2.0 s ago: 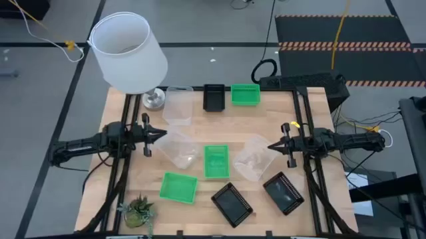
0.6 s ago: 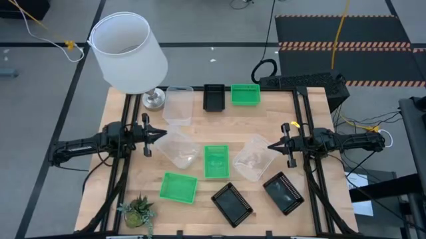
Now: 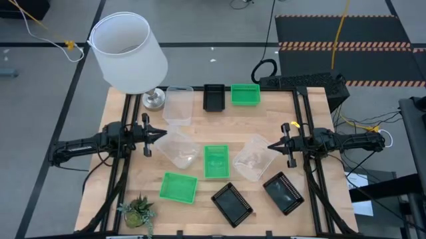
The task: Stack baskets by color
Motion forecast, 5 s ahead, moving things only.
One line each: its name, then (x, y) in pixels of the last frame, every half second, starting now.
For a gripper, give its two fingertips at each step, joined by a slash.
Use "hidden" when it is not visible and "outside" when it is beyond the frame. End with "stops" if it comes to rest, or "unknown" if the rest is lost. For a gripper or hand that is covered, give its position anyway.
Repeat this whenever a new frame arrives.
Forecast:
robot's left gripper: (167, 132)/(167, 134) (167, 132)/(167, 134) (167, 132)/(167, 134) (167, 132)/(167, 134) (167, 131)/(167, 133) (157, 125)/(157, 125) (145, 112)/(145, 113) (152, 124)/(152, 124) (176, 139)/(176, 139) stops
robot's right gripper: (267, 149)/(267, 149) (267, 149)/(267, 149) (267, 149)/(267, 149) (267, 149)/(267, 149) (267, 149)/(267, 149) (267, 149)/(267, 149) (267, 149)/(267, 149) (267, 149)/(267, 149) (270, 146)/(270, 146) (279, 136)/(279, 136) (267, 131)/(267, 131)

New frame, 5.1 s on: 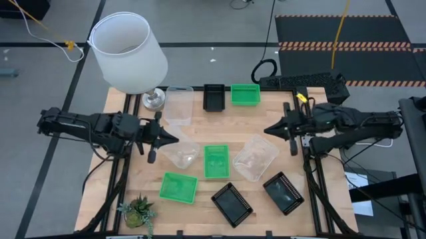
clear plastic container: (177, 147) (177, 147) (177, 147) (177, 147) (177, 147) (177, 146) (182, 140) (185, 133) (184, 109) (181, 95) (179, 91)
robot's left gripper: (180, 140)/(179, 141) (184, 152)/(184, 153) (190, 165)/(191, 173) (186, 154)/(189, 163) (188, 158)/(189, 162) (187, 160)/(187, 161) (185, 166)/(185, 166) (179, 154)/(179, 154) (180, 127)/(180, 128) (178, 115)/(178, 115) (176, 107)/(176, 108)
robot's right gripper: (264, 132)/(264, 132) (252, 138)/(252, 138) (249, 140)/(249, 140) (250, 140)/(250, 140) (252, 141)/(252, 141) (252, 142)/(252, 142) (252, 142)/(252, 142) (252, 142)/(252, 142) (250, 140)/(250, 140) stops

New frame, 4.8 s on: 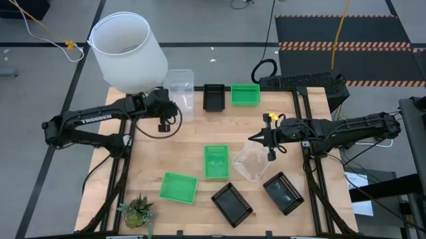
clear plastic container: (179, 90) (178, 92) (178, 94) (178, 95) (178, 97) stops
robot's left gripper: (176, 110)/(176, 110) (176, 109)/(177, 109) (174, 113)/(174, 113) (173, 114)/(173, 115) (173, 115)/(173, 115) (173, 116)/(173, 116) (170, 107)/(170, 113) (175, 116)/(177, 123) (187, 144)/(187, 153) (190, 158)/(190, 167) (193, 160)/(193, 169)
robot's right gripper: (248, 139)/(248, 139) (248, 139)/(248, 139) (249, 139)/(249, 139) (249, 139)/(249, 139) (249, 139)/(249, 139) (249, 139)/(249, 139) (249, 139)/(249, 139) (248, 145)/(248, 145) (240, 181)/(240, 181) (244, 218)/(243, 217) (245, 224)/(243, 216)

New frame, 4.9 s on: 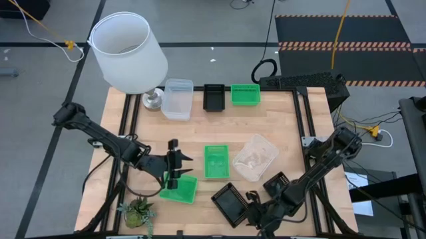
black plastic basket: (232, 204) (232, 199) (233, 193) (234, 187) (227, 143) (220, 100) (215, 84) (212, 90) (212, 93) (213, 95) (214, 98)
robot's left gripper: (193, 160)/(193, 169) (194, 159)/(194, 168) (194, 161)/(194, 170) (193, 161)/(193, 170) (194, 155)/(194, 163) (190, 150)/(190, 158) (191, 139)/(192, 147) stops
robot's right gripper: (246, 225)/(243, 218) (244, 220)/(243, 217) (246, 226)/(246, 226) (241, 204)/(241, 203) (230, 152)/(230, 151) (221, 116)/(222, 115) (216, 93)/(216, 92) (211, 101)/(211, 100) (212, 102)/(212, 101) (214, 106)/(214, 106) (214, 109)/(214, 104)

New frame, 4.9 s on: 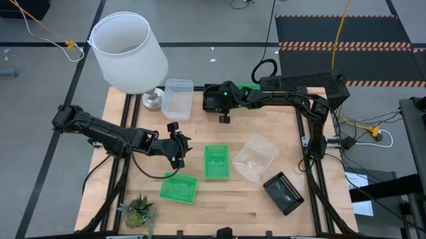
green plastic basket: (216, 161) (216, 161) (216, 161) (216, 161) (215, 152) (217, 145) (220, 139) (221, 136) (221, 136) (220, 136) (221, 131)
robot's left gripper: (191, 139)/(192, 147) (192, 140)/(193, 148) (203, 158)/(199, 165) (207, 157)/(202, 162) (206, 154)/(205, 155) (206, 150)/(205, 151) (214, 145)/(214, 145) (213, 144)/(213, 144) (216, 146)/(216, 146) (217, 145)/(217, 148) (210, 149)/(211, 159)
robot's right gripper: (213, 108)/(214, 104) (220, 122)/(221, 116) (244, 149)/(244, 142) (247, 158)/(246, 151) (246, 159)/(245, 152) (235, 146)/(237, 138) (222, 147)/(224, 141) (222, 148)/(223, 146) (225, 148)/(225, 146) (225, 146)/(225, 145) (226, 143)/(226, 142)

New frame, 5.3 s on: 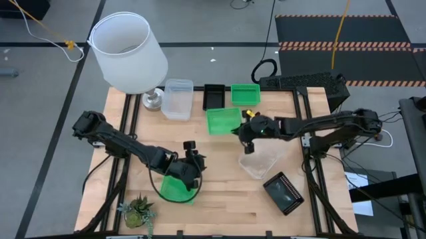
green plastic basket: (224, 121) (236, 101) (243, 87) (245, 82) (245, 84) (246, 86) (245, 88) (246, 92) stops
robot's left gripper: (206, 157)/(207, 166) (208, 155)/(208, 164) (211, 155)/(212, 164) (211, 154)/(212, 164) (212, 155)/(212, 164) (212, 155)/(212, 164) (212, 155)/(212, 164) (212, 155)/(212, 164) (212, 155)/(212, 164) (221, 156)/(221, 166) (231, 160)/(230, 170)
robot's right gripper: (231, 131)/(231, 131) (241, 111)/(241, 110) (248, 97)/(248, 97) (252, 91)/(252, 91) (249, 93)/(249, 93) (250, 94)/(250, 94) (249, 96)/(249, 96) (250, 97)/(250, 95) (249, 97)/(250, 91) (251, 128)/(252, 121) (259, 155)/(260, 147)

